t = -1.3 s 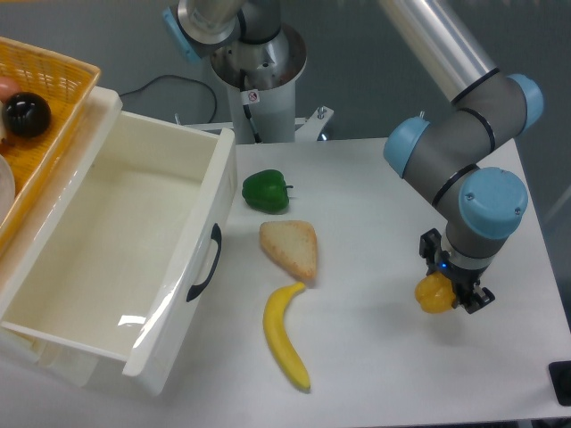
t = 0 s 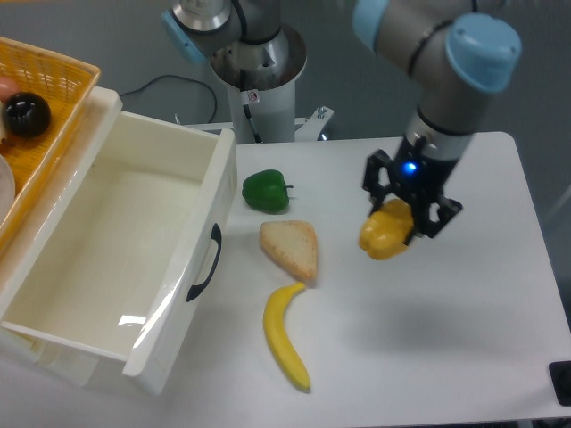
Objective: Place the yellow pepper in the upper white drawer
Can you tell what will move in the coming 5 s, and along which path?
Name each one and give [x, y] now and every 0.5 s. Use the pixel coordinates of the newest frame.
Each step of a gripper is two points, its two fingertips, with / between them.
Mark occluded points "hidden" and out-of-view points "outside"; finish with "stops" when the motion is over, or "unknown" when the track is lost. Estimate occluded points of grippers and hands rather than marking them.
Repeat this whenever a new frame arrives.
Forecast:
yellow bell pepper: [386, 229] [300, 202] [212, 197] [160, 212] [136, 224] [127, 231] [117, 238] [122, 242] [128, 245] [135, 248] [137, 252]
gripper: [403, 233]/[386, 220] [314, 205]/[294, 192] [223, 203]/[201, 190] [162, 222]/[144, 207] [136, 237]/[125, 220] [115, 243]/[107, 226] [124, 247]/[118, 229] [129, 256]/[119, 226] [136, 258]/[126, 225] [138, 260]/[125, 222] [134, 261]/[120, 220]

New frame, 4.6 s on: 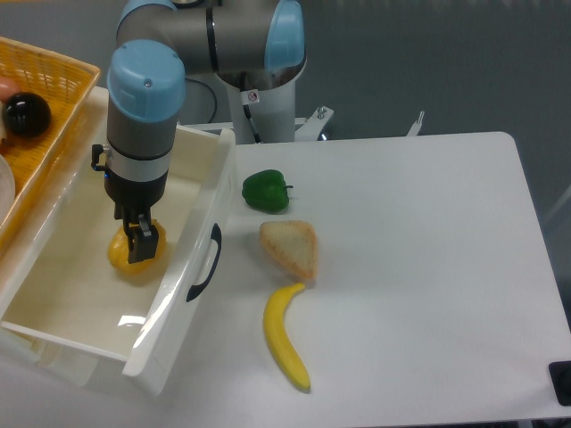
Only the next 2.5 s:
gripper: [137, 261]/[124, 221] [134, 261]/[119, 220] [192, 264]/[166, 225] [313, 263]/[265, 228] [373, 279]/[323, 250] [409, 283]/[365, 252]

